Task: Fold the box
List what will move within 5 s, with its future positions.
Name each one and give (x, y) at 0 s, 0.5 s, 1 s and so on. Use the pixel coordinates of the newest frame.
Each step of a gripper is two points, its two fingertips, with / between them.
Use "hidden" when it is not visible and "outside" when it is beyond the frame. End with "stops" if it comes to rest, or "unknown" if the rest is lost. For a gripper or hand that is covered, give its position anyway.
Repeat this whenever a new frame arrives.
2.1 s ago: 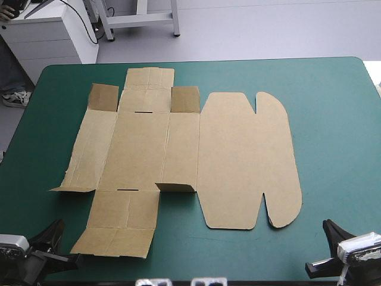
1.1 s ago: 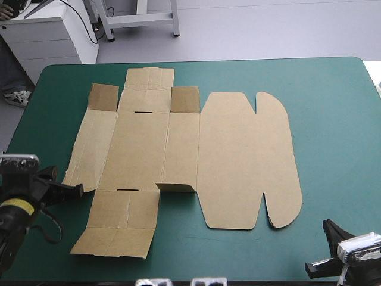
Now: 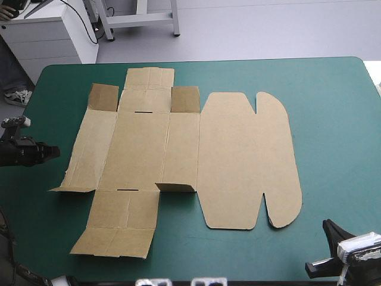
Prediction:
brown cardboard box: (181, 162) (181, 162) (181, 162) (181, 162) (181, 161) (185, 161) (183, 161) (182, 163) (195, 173) (205, 181) (204, 187)
left gripper: (60, 151)/(58, 156) (65, 146)/(61, 155) (70, 151)/(67, 161) (82, 156)/(81, 164) (101, 151)/(100, 155) (104, 153)/(103, 157) (102, 147)/(100, 151) (111, 128)/(110, 132) (149, 110)/(149, 114) (179, 99)/(180, 104) (186, 113)/(187, 117)

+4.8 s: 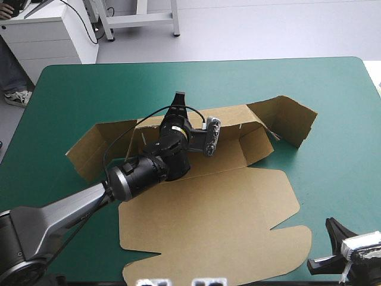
brown cardboard box: (202, 187) (206, 189) (203, 189) (200, 188) (198, 188) (198, 188) (198, 188) (192, 187) (185, 186) (179, 187) (174, 188)
left gripper: (185, 115)/(185, 119) (189, 110)/(189, 114) (186, 111)/(186, 115) (183, 111)/(183, 115) (181, 111)/(181, 115) (183, 110)/(183, 114) (180, 107)/(180, 112) stops
right gripper: (326, 220)/(331, 218) (326, 220)/(331, 218) (324, 195)/(328, 193) (322, 169)/(326, 167) (310, 134)/(313, 131) (290, 106)/(293, 103) (278, 103)/(281, 101) (277, 116)/(279, 114) (276, 130)/(278, 128) (270, 145)/(272, 142) (260, 160)/(261, 156)

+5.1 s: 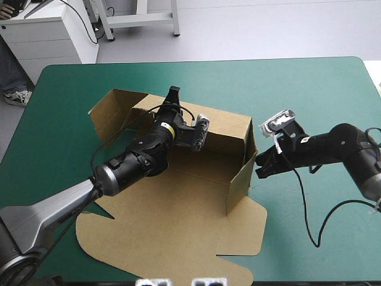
brown cardboard box: (173, 188) (172, 188) (171, 188) (173, 187) (180, 185) (190, 185) (199, 184) stops
right gripper: (255, 161)/(256, 157) (233, 168)/(234, 164) (230, 169)/(231, 166) (226, 162)/(227, 159) (231, 152)/(233, 149) (233, 143)/(236, 141) (236, 135)/(238, 132) (230, 135)/(232, 133) (230, 135)/(233, 132) (232, 140)/(240, 133) (232, 136)/(250, 125)

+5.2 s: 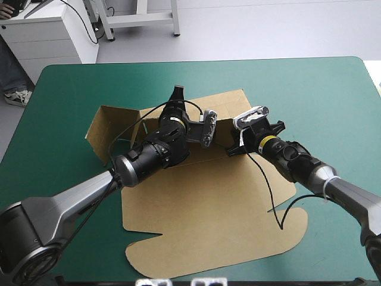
brown cardboard box: (200, 183) (200, 183) (199, 184) (200, 185) (204, 185) (213, 183) (232, 183) (233, 177) (230, 170) (233, 177) (235, 185)
left gripper: (185, 105)/(185, 110) (184, 104)/(185, 115) (181, 104)/(183, 130) (180, 110)/(182, 142) (183, 117)/(184, 150) (174, 103)/(177, 135) (136, 82)/(147, 108) (116, 78)/(124, 105) (108, 98)/(115, 123) (102, 123)/(107, 138) (96, 148)/(100, 152)
right gripper: (232, 133)/(252, 120) (236, 129)/(257, 119) (238, 129)/(255, 121) (242, 127)/(250, 123) (245, 127)/(249, 124) (250, 123)/(253, 121) (264, 118)/(268, 116) (264, 114)/(269, 112) (258, 109)/(265, 106) (260, 113)/(273, 108) (262, 118)/(281, 110)

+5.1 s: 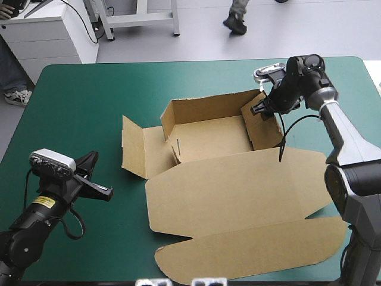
brown cardboard box: (236, 187) (236, 187) (236, 187) (234, 186) (238, 181) (262, 164) (263, 155) (264, 146) (263, 146) (262, 147) (261, 150)
left gripper: (95, 152)/(98, 155) (96, 153)/(99, 156) (96, 153)/(99, 156) (97, 153)/(100, 156) (98, 152)/(101, 155) (102, 150)/(105, 152) (113, 151)/(115, 154) (124, 153)/(125, 156) (132, 141)/(133, 144) (141, 126)/(141, 130) (164, 121)/(165, 125)
right gripper: (262, 119)/(282, 111) (264, 111)/(283, 103) (264, 110)/(283, 102) (261, 122)/(274, 116) (268, 117)/(274, 114) (296, 94)/(301, 91) (304, 86)/(309, 84) (312, 79)/(317, 77) (311, 78)/(316, 76) (307, 79)/(312, 77) (302, 80)/(307, 77)

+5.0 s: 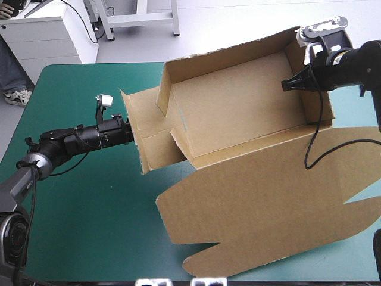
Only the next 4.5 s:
brown cardboard box: (261, 150) (262, 156) (262, 157) (261, 156) (254, 162) (246, 168) (233, 174) (217, 181) (204, 186) (203, 186)
left gripper: (164, 122)/(164, 125) (177, 117)/(178, 122) (180, 114)/(180, 120) (180, 112)/(180, 118) (175, 110)/(173, 122) (169, 111)/(164, 126) (163, 117)/(153, 128) (155, 121)/(144, 127) (151, 126)/(144, 128) (152, 130)/(147, 131)
right gripper: (302, 80)/(307, 77) (294, 85)/(298, 83) (292, 86)/(297, 84) (292, 86)/(296, 83) (281, 89)/(286, 86) (271, 92)/(276, 90) (256, 98)/(261, 96) (243, 107)/(247, 105) (237, 119)/(241, 117) (236, 124)/(241, 122)

